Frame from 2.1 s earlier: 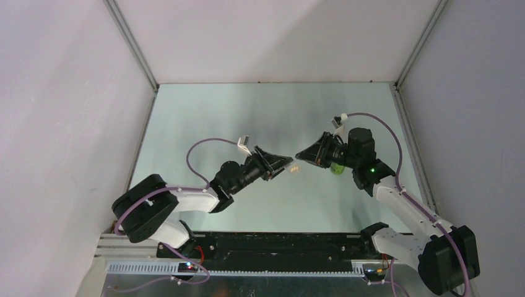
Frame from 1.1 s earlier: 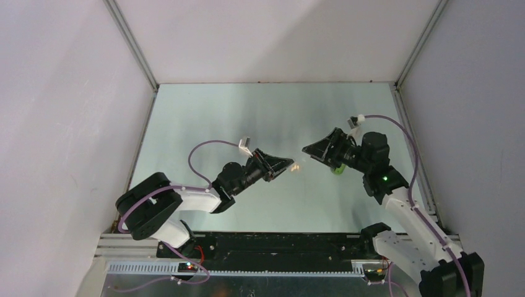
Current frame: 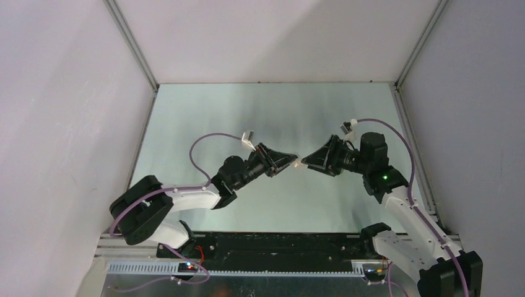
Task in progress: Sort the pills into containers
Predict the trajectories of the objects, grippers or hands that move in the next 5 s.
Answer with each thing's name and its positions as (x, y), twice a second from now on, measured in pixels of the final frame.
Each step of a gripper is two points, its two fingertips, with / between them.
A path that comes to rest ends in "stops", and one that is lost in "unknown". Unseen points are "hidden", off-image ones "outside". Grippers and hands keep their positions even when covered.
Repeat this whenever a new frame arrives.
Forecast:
clear plastic pill box: (299, 161) (296, 160) (295, 160) (294, 160) (293, 156) (291, 151) (287, 153) (285, 156) (287, 164) stops
robot's left gripper: (296, 157)/(296, 156) (295, 156)/(296, 154) (295, 155)/(295, 153) (293, 154)/(294, 153) (290, 153)/(291, 150) (283, 153)/(285, 149) (283, 153)/(285, 152) (282, 152)/(283, 152) (285, 160)/(286, 159) stops
robot's right gripper: (302, 160)/(308, 165) (296, 161)/(300, 164) (293, 164)/(294, 166) (292, 163)/(294, 165) (292, 160)/(293, 162) (293, 155)/(293, 156) (287, 159)/(288, 161) (285, 161)/(289, 167) (290, 153)/(293, 156) (287, 155)/(288, 155) (287, 153)/(288, 154)

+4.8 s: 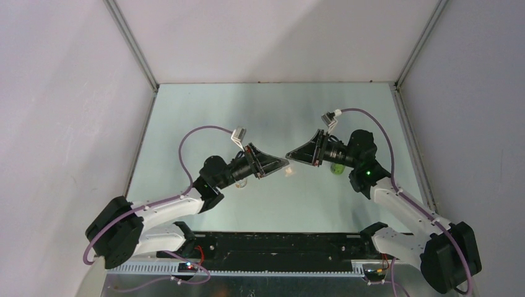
clear plastic pill box: (289, 167) (289, 163) (289, 158) (290, 156) (288, 157) (286, 160) (285, 161) (290, 159) (287, 156) stops
robot's right gripper: (286, 155)/(287, 155) (290, 148)/(290, 149) (291, 146)/(291, 147) (291, 145)/(292, 149) (286, 150)/(300, 152) (281, 156)/(297, 155) (282, 156)/(291, 155) (292, 152)/(299, 152) (305, 152)/(308, 152) (299, 151)/(304, 150) (296, 151)/(296, 151)

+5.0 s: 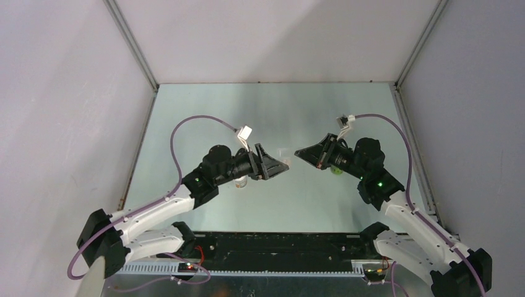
clear plastic pill box: (285, 158) (289, 182) (286, 195) (285, 200) stops
white flip-top pill bottle: (240, 178) (240, 178) (240, 178) (240, 178) (240, 178) (240, 178) (247, 175) (256, 171) (265, 168) stops
robot's left gripper: (277, 165)/(287, 166) (252, 160)/(269, 160) (233, 157)/(253, 154) (223, 157)/(243, 153) (196, 162)/(218, 153) (184, 174)/(203, 160) (196, 179)/(215, 167) (236, 170)/(257, 175) (261, 163)/(277, 180) (267, 165)/(277, 180) (268, 167)/(276, 177)
robot's right gripper: (297, 152)/(297, 152) (296, 174)/(296, 174) (292, 189)/(292, 188) (283, 182)/(298, 179) (242, 176)/(260, 164) (233, 181)/(248, 171) (239, 174)/(250, 169) (265, 153)/(276, 149) (268, 162)/(278, 157) (266, 167)/(275, 162) (263, 167)/(276, 160)

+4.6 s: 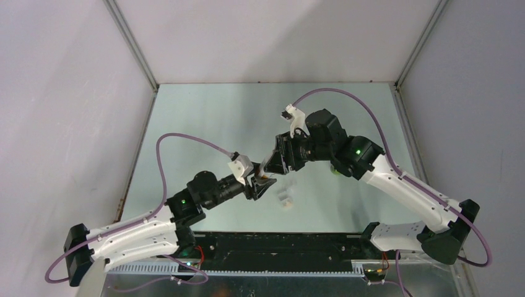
robot's right gripper: (266, 168)/(275, 163) (263, 165)/(278, 158) (271, 156)/(279, 152) (272, 157)/(279, 153) (274, 154)/(278, 152) (280, 148)/(285, 148) (282, 148)/(287, 149) (274, 158)/(289, 155) (262, 156)/(280, 156) (261, 153)/(271, 153) (265, 156)/(272, 150)

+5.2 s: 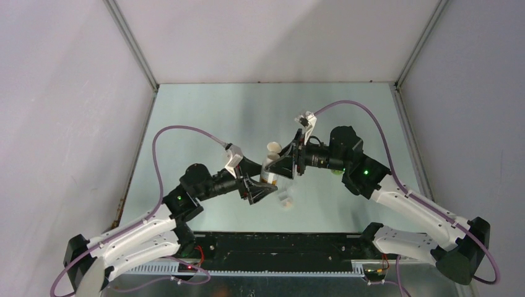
white flip-top pill bottle: (270, 167) (270, 171) (268, 168) (269, 182) (274, 190) hidden hidden hidden (269, 203) stops
robot's left gripper: (269, 169)/(277, 186) (276, 180)/(279, 189) (271, 177)/(276, 185) (264, 195)/(271, 203) (262, 195)/(270, 204) (261, 200)/(267, 210) (260, 199)/(266, 209) (259, 196)/(265, 207) stops
robot's right gripper: (266, 166)/(271, 158) (266, 173)/(269, 164) (278, 163)/(292, 153) (301, 164)/(318, 162) (308, 166)/(325, 165) (312, 168)/(329, 168) (316, 168)/(333, 169) (317, 170)/(334, 171) stops

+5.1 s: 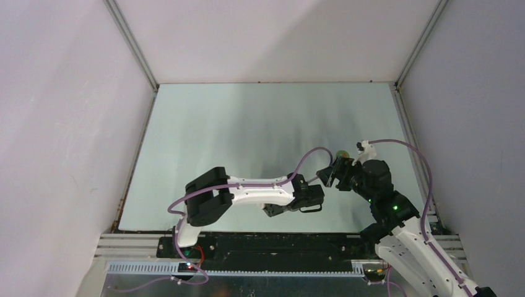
white flip-top pill bottle: (271, 204) (268, 204) hidden hidden (271, 167) (271, 167) (270, 164) (267, 156) (258, 168) (253, 178) (252, 179)
robot's left gripper: (260, 194)/(263, 206) (258, 195)/(262, 207) (256, 196)/(261, 207) (259, 182)/(267, 192) (263, 173)/(272, 182) (271, 169)/(279, 180) (270, 167)/(277, 177) (248, 160)/(267, 172) (225, 167)/(240, 164) (230, 170)/(241, 166) (232, 171)/(243, 166)
robot's right gripper: (318, 172)/(334, 174) (318, 172)/(334, 174) (315, 169)/(329, 171) (323, 162)/(336, 164) (302, 162)/(313, 161) (272, 170)/(283, 160) (263, 166)/(271, 158) (263, 152)/(274, 146) (251, 171)/(260, 163) (245, 184)/(256, 172) (249, 185)/(262, 171)

